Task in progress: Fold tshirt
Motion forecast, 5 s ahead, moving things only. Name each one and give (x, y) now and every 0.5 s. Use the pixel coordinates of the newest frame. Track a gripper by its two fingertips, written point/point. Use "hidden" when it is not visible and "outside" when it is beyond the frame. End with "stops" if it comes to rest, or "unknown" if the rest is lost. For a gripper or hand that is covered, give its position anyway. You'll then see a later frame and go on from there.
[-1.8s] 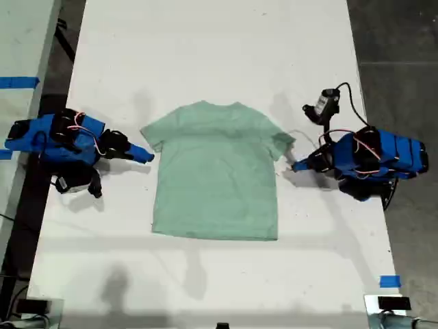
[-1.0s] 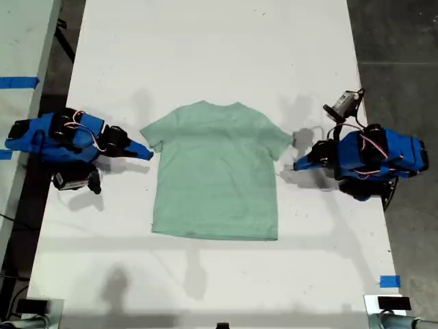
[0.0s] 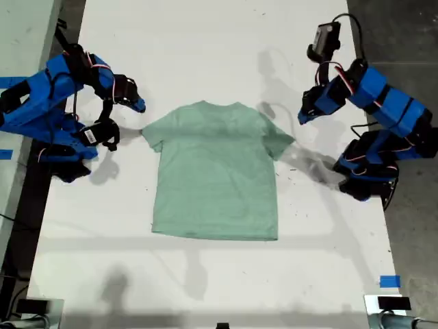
green t-shirt: (216, 169) (216, 169) (216, 169) (219, 168) (219, 169) (214, 171) (214, 171) (214, 171) (215, 171) (209, 170) (205, 167)
left gripper: (145, 109)/(142, 112) (147, 109)/(143, 113) (148, 111)/(145, 114) (149, 111)/(145, 114) (149, 111)/(145, 114) (147, 113)/(143, 116) (149, 115)/(142, 117) (155, 120)/(144, 121) (161, 128)/(148, 129) (156, 133)/(149, 135) (168, 118)/(165, 121)
right gripper: (299, 121)/(301, 124) (281, 133)/(298, 131) (278, 140)/(292, 140) (275, 129)/(283, 130) (262, 118)/(265, 122) (228, 139)/(232, 143) (212, 135)/(226, 136) (218, 126)/(238, 124) (238, 127)/(258, 124) (252, 129)/(273, 126) (253, 130)/(274, 128)

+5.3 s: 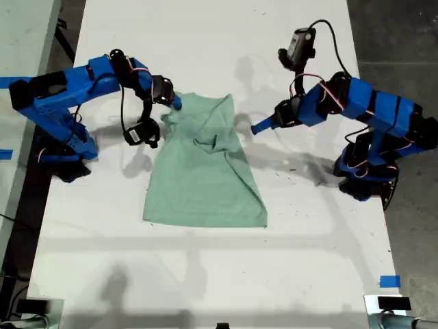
green t-shirt: (204, 165) (206, 166) (206, 166) (206, 166) (206, 166) (209, 165) (216, 165) (210, 165) (208, 164) stops
left gripper: (181, 106)/(177, 110) (216, 133)/(211, 136) (211, 119)/(193, 115) (176, 158)/(156, 156) (173, 170)/(154, 169) (173, 171)/(153, 169) (174, 172)/(155, 170) (174, 172)/(155, 170) (176, 174)/(156, 172) (178, 178)/(160, 175) (176, 197)/(162, 195)
right gripper: (253, 131)/(274, 128) (253, 132)/(274, 130) (252, 151)/(274, 146) (250, 188)/(265, 181) (256, 206)/(267, 202) (262, 203)/(266, 205) (266, 192)/(269, 194) (237, 199)/(241, 202) (224, 196)/(233, 195) (220, 186)/(237, 179) (221, 186)/(239, 178)

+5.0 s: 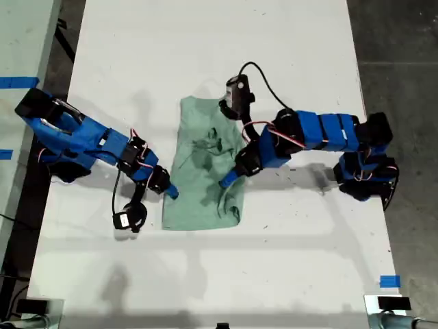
green t-shirt: (207, 164) (196, 167) (202, 163) (203, 163) (203, 162) (203, 162) (203, 162) (204, 162) (208, 163) (212, 166) (214, 153)
left gripper: (176, 197)/(162, 195) (153, 182)/(150, 184) (188, 188)/(185, 191) (198, 193)/(192, 193) (180, 194)/(167, 190) (176, 203)/(163, 200) (178, 215)/(165, 213) (178, 220)/(172, 220) (184, 216)/(181, 218) (195, 199)/(192, 202) (207, 139)/(200, 142)
right gripper: (221, 186)/(239, 178) (224, 188)/(240, 180) (224, 188)/(240, 180) (225, 190)/(240, 181) (222, 196)/(236, 189) (217, 206)/(229, 199) (211, 215)/(222, 210) (212, 217)/(221, 215) (225, 214)/(228, 216) (231, 198)/(234, 200) (225, 146)/(230, 146)

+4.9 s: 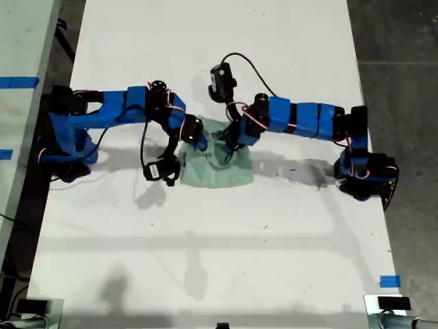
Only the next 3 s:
left gripper: (205, 147)/(202, 150) (213, 106)/(192, 108) (172, 75)/(155, 82) (155, 114)/(149, 120) (154, 133)/(150, 139) (159, 138)/(149, 146) (158, 141)/(149, 147)
right gripper: (227, 149)/(231, 152) (216, 130)/(229, 122) (277, 93)/(295, 95) (299, 124)/(319, 129) (271, 138)/(290, 142) (222, 147)/(238, 151) (217, 139)/(231, 143)

